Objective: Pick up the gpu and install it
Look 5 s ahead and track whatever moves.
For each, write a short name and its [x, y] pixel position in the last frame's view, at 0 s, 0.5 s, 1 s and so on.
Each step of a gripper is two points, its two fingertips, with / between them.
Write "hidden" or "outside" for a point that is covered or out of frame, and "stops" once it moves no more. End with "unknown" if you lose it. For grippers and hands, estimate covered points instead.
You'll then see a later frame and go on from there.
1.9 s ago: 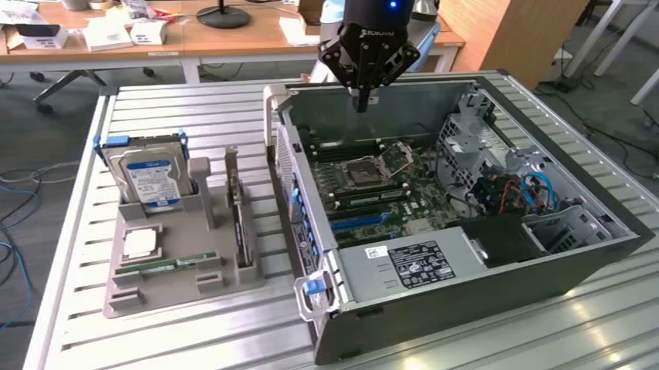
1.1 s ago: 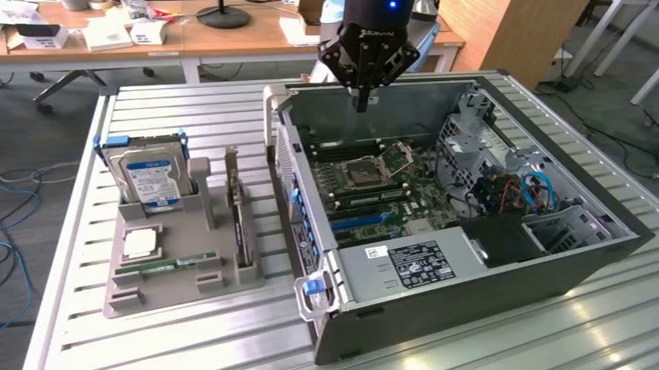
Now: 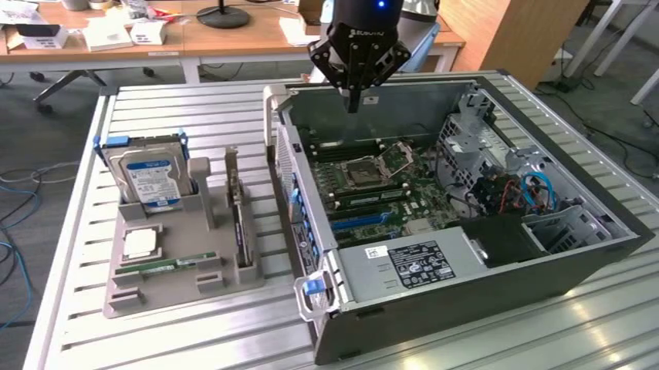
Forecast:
gripper: [350, 107]/[350, 107] [345, 108]/[345, 108] [339, 108]/[338, 108] [331, 109]/[331, 109] [324, 109]/[323, 109] [315, 110]/[314, 110] [305, 111]/[304, 111] [294, 112]/[294, 112] [284, 113]/[283, 113] [274, 113]/[273, 113] [265, 114]/[264, 114]

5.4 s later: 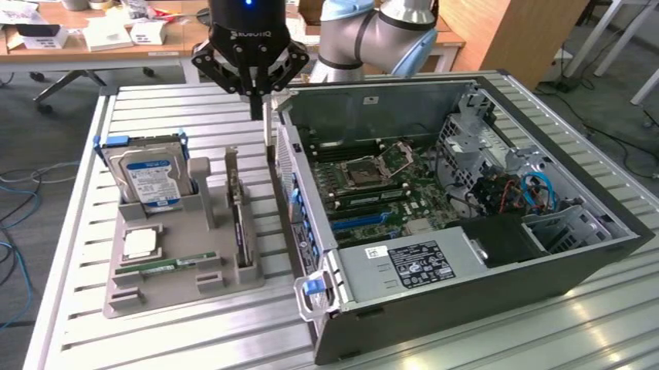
gripper: [257, 115]/[257, 115] [248, 115]/[248, 116] [242, 116]/[241, 116] [242, 116]/[241, 116] [242, 116]/[241, 116] [242, 116]/[241, 116] [237, 116]/[237, 116] [233, 117]/[232, 117] stops

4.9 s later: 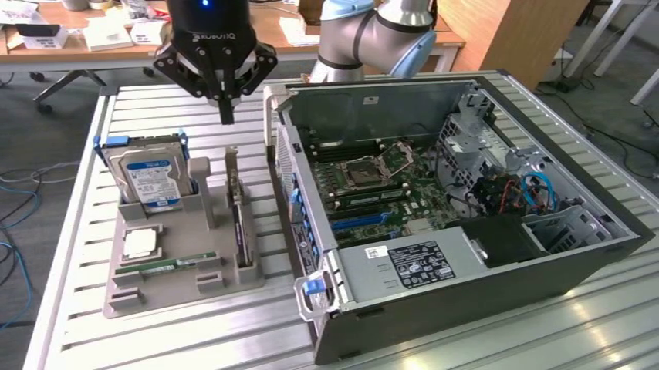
gripper: [229, 119]/[229, 119] [230, 124]/[230, 124] [231, 130]/[230, 130] [231, 134]/[231, 134] [231, 136]/[230, 136] [230, 137]/[230, 137] [228, 137]/[228, 137] [228, 137]/[227, 137] [228, 137]/[227, 137] [228, 137]/[227, 137] [237, 136]/[218, 138]

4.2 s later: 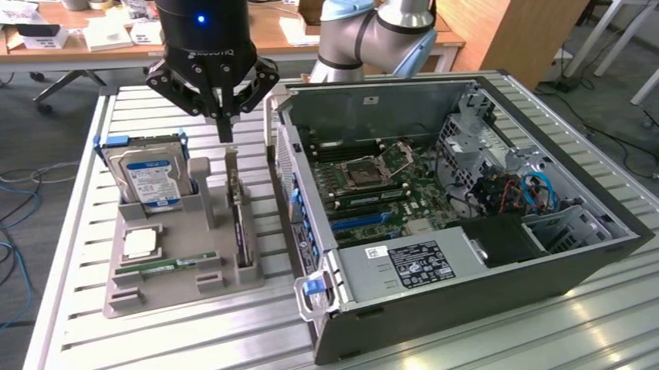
gripper: [228, 137]/[227, 137] [232, 137]/[223, 137] [240, 136]/[215, 137] [241, 136]/[214, 137] [241, 136]/[214, 137] [242, 139]/[214, 141] [242, 145]/[215, 147] [243, 150]/[216, 152] stops

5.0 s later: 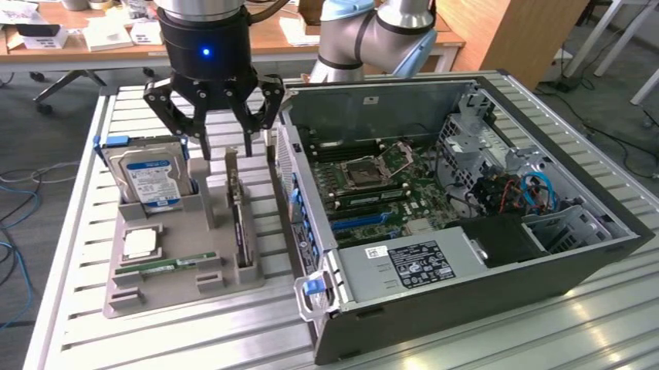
gripper: [246, 151]/[214, 154] [248, 152]/[212, 155] [249, 157]/[213, 160] [249, 162]/[214, 165] [250, 167]/[215, 170] [250, 171]/[215, 174] [250, 174]/[216, 177] [251, 177]/[217, 180] [251, 181]/[217, 184] [251, 184]/[218, 187] [252, 187]/[219, 190]

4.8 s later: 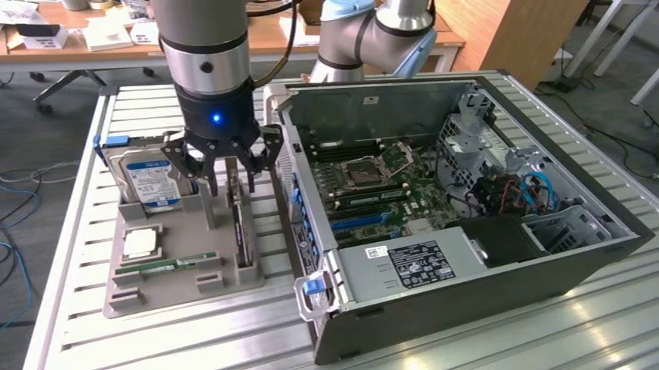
gripper: [252, 186]/[219, 189] [252, 189]/[219, 192] [252, 192]/[220, 195] [253, 195]/[221, 198] [253, 198]/[221, 201] [253, 200]/[222, 204] [253, 203]/[222, 206] [253, 205]/[223, 208] stops

